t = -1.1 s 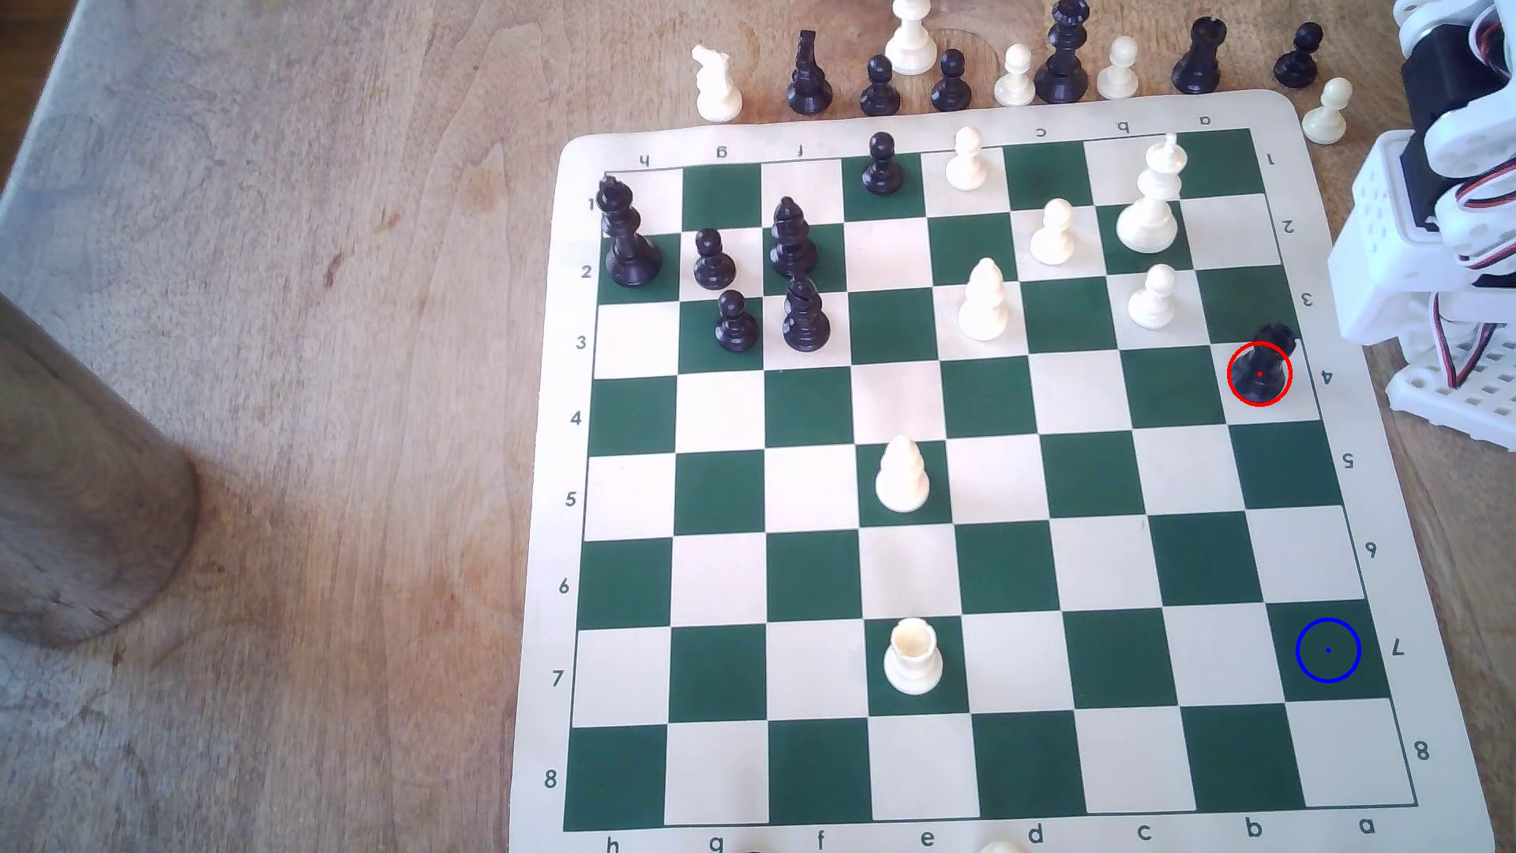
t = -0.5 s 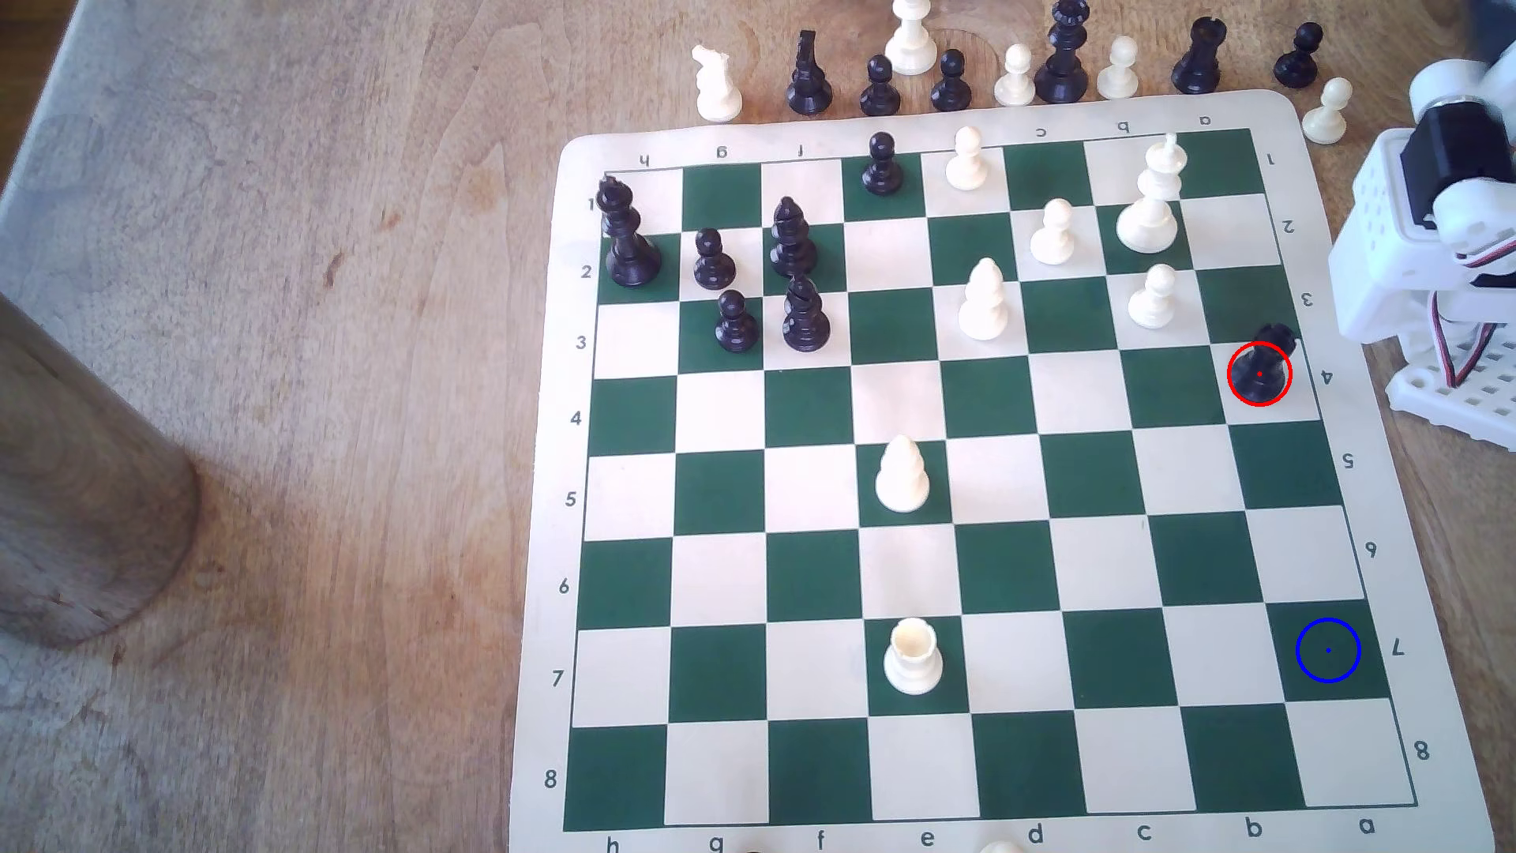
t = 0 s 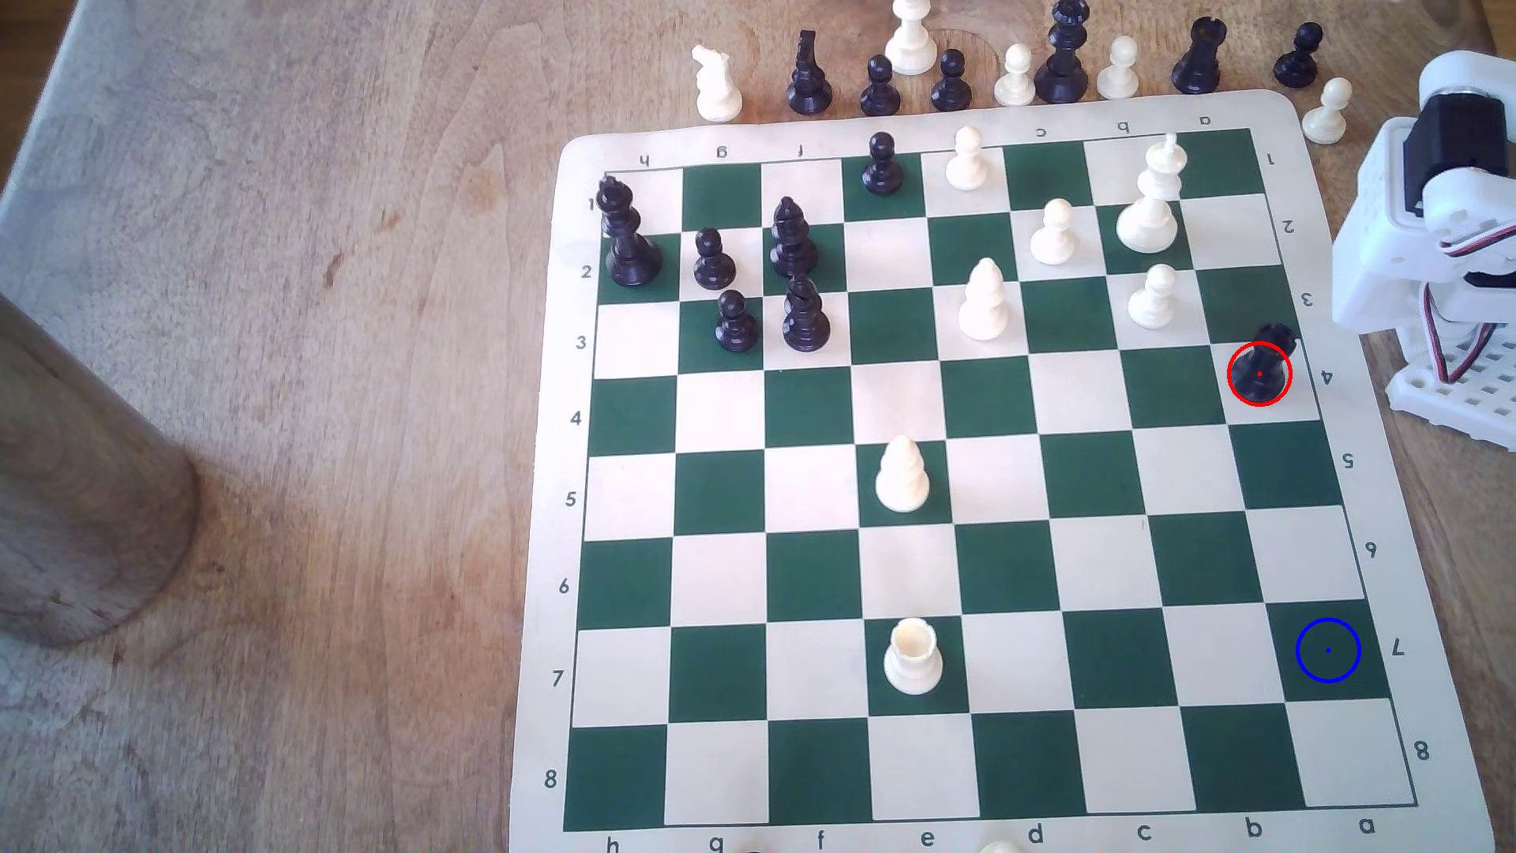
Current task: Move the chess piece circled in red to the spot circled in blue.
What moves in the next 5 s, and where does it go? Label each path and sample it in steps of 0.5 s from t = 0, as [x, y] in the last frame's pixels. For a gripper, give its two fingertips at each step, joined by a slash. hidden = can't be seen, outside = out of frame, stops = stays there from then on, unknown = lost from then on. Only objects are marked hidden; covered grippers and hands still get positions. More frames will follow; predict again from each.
black rook: [1263, 365] [1263, 365] [1263, 365] [1263, 365] [1262, 363] [1257, 353] [1253, 343] [1260, 332] [1294, 346] [1277, 472] hidden
gripper: outside [1243, 162]/[1243, 163] [1266, 260]/[1283, 285] [1259, 309]/[1301, 368] [1253, 322]/[1291, 376] [1257, 322]/[1292, 372] [1272, 324]/[1298, 361] [1285, 325]/[1295, 338] [1304, 319]/[1315, 330] [1282, 489]/[1297, 502] [1328, 596]/[1344, 607]

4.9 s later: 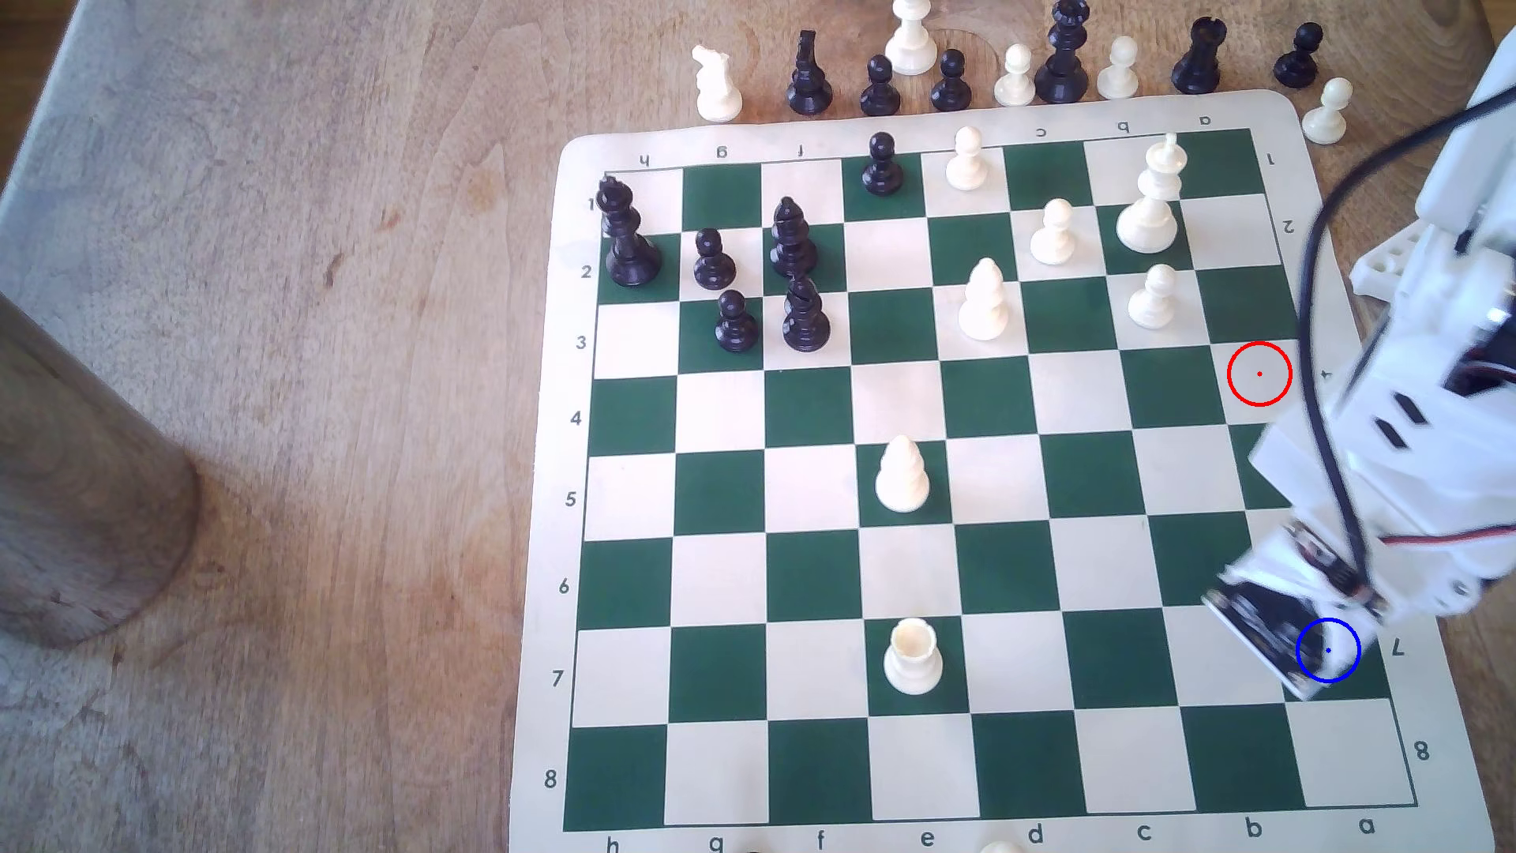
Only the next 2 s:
gripper: [1312, 581]/[1328, 592] [1334, 633]/[1350, 644] [1325, 612]/[1384, 653] [1294, 449]/[1378, 526] [1247, 288]/[1273, 339]

